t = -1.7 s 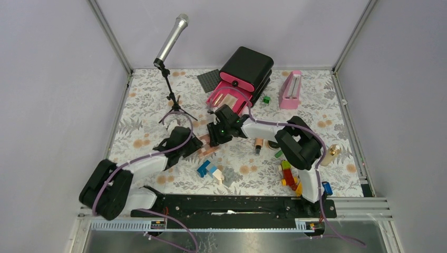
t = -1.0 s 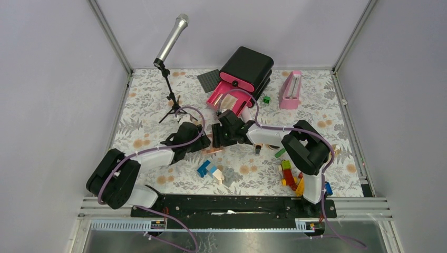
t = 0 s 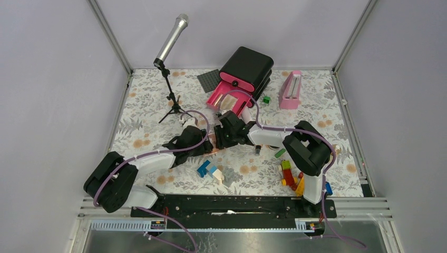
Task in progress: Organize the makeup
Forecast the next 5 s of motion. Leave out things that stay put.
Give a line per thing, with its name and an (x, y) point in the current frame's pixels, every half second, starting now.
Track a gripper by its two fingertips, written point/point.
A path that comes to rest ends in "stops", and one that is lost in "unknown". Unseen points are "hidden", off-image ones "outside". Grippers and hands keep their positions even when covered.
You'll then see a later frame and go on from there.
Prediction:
eyeshadow palette: (213, 144) (214, 144) (215, 141) (215, 137) (217, 130) (219, 123) (223, 116) (227, 109) (227, 108) stops
robot's left gripper: (201, 150)/(212, 147) (202, 150)/(212, 148) (202, 145)/(213, 143) (203, 142)/(214, 140) (204, 135)/(215, 132) (206, 130)/(217, 127) (211, 122)/(223, 120) (218, 111)/(229, 109) (220, 107)/(230, 105) (215, 102)/(227, 100) (201, 102)/(214, 99)
robot's right gripper: (217, 147)/(224, 145) (219, 148)/(224, 146) (219, 145)/(225, 144) (219, 141)/(225, 139) (220, 132)/(226, 131) (221, 125)/(228, 124) (227, 117)/(233, 115) (228, 102)/(234, 101) (229, 97)/(235, 96) (230, 104)/(237, 103) (233, 115)/(237, 114)

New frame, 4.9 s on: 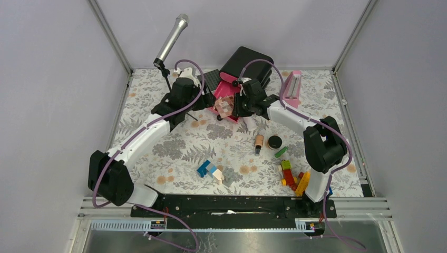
robot's left gripper: (202, 101)/(215, 98) (198, 105)/(211, 102) (198, 105)/(211, 102) (198, 106)/(211, 103) (205, 114)/(212, 112) (216, 118)/(218, 118) (219, 112)/(222, 111) (219, 111)/(222, 111) (210, 120)/(219, 120) (212, 118)/(222, 120) (216, 117)/(224, 119)
robot's right gripper: (232, 114)/(237, 114) (234, 116)/(236, 116) (234, 112)/(236, 112) (233, 106)/(235, 106) (236, 103)/(238, 103) (244, 100)/(247, 100) (246, 103)/(249, 103) (247, 102)/(250, 102) (250, 106)/(255, 105) stops

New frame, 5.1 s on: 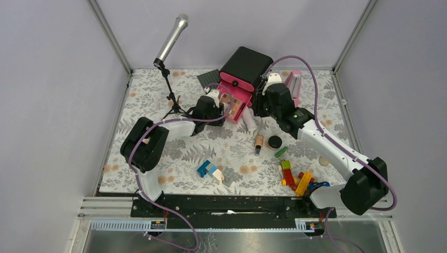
eyeshadow palette: (231, 105) (232, 104) (233, 102) (236, 96) (239, 92) (241, 89) hidden hidden hidden hidden hidden
pink drawer with black knob: (231, 102) (232, 102) (233, 99) (236, 95) (239, 91) (241, 88) (242, 86) stops
robot's left gripper: (217, 118)/(224, 119) (218, 118)/(224, 118) (220, 113)/(225, 113) (222, 106)/(227, 107) (226, 100)/(231, 101) (230, 95)/(235, 96) (233, 92)/(238, 92) (233, 91)/(240, 90) (229, 92)/(238, 92) (218, 91)/(230, 89) (222, 107)/(231, 105)
robot's right gripper: (252, 106)/(258, 105) (253, 107)/(259, 106) (253, 109)/(259, 108) (255, 108)/(261, 107) (256, 109)/(262, 109) (257, 110)/(264, 109) (260, 111)/(266, 110) (261, 111)/(268, 110) (263, 111)/(270, 111) (265, 116)/(275, 115) (266, 119)/(275, 119)

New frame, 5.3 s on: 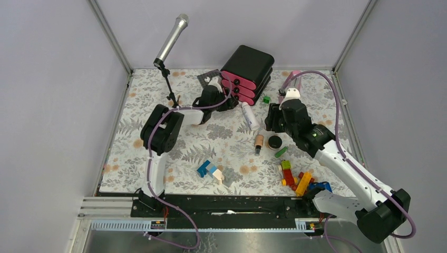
pink drawer with black knob: (244, 90) (244, 90) (244, 90) (244, 90) (244, 90) (242, 93) (239, 97) (235, 102) (233, 105) stops
white cosmetic bottle: (249, 117) (249, 117) (249, 117) (249, 117) (249, 117) (247, 118) (244, 122) (241, 127) (240, 130) stops
robot's left gripper: (229, 104)/(237, 102) (231, 101)/(238, 100) (233, 100)/(239, 98) (235, 99)/(239, 98) (235, 97)/(239, 96) (235, 99)/(238, 97) (230, 106)/(234, 105) (226, 112)/(230, 111) (224, 117)/(228, 117) (219, 116)/(228, 115) (204, 110)/(218, 106)
robot's right gripper: (265, 120)/(275, 120) (265, 121)/(275, 120) (265, 121)/(275, 120) (265, 121)/(275, 120) (265, 121)/(275, 120) (265, 121)/(275, 120) (266, 120)/(276, 119) (267, 119)/(277, 119) (267, 121)/(277, 120) (260, 127)/(274, 124) (242, 140)/(255, 133)

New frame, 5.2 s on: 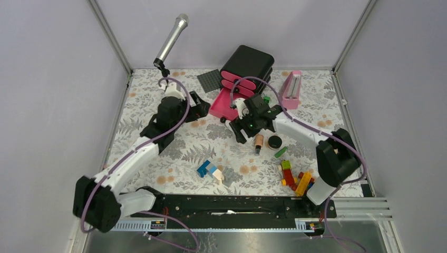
white cosmetic bottle: (238, 131) hidden hidden (216, 106) (220, 108) (221, 107) (222, 107) (223, 104) (224, 100) stops
robot's left gripper: (193, 109)/(209, 104) (180, 115)/(199, 113) (173, 116)/(194, 114) (166, 115)/(187, 112) (162, 115)/(183, 111) stops
robot's right gripper: (238, 141)/(249, 131) (237, 140)/(247, 130) (232, 141)/(237, 135) (213, 116)/(221, 114) (216, 103)/(223, 107) (219, 101)/(225, 107) (219, 104)/(226, 109) (218, 101)/(227, 108) (219, 100)/(229, 107) (226, 98)/(238, 102) (252, 136)/(265, 139)

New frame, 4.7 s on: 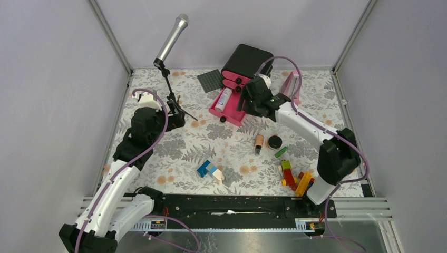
beige foundation tube: (258, 144) (258, 144) (258, 144) (257, 142) (249, 139) (252, 142) (251, 137) (255, 128) (258, 119) (260, 112) (260, 110)
robot's right gripper: (238, 108)/(250, 111) (252, 138)/(265, 140) (254, 143)/(265, 144) (250, 143)/(257, 141) (243, 144)/(246, 137) (250, 150)/(251, 139) (243, 140)/(252, 123) (240, 116)/(256, 124) (252, 104)/(257, 121) (255, 102)/(259, 118) (258, 105)/(264, 116)

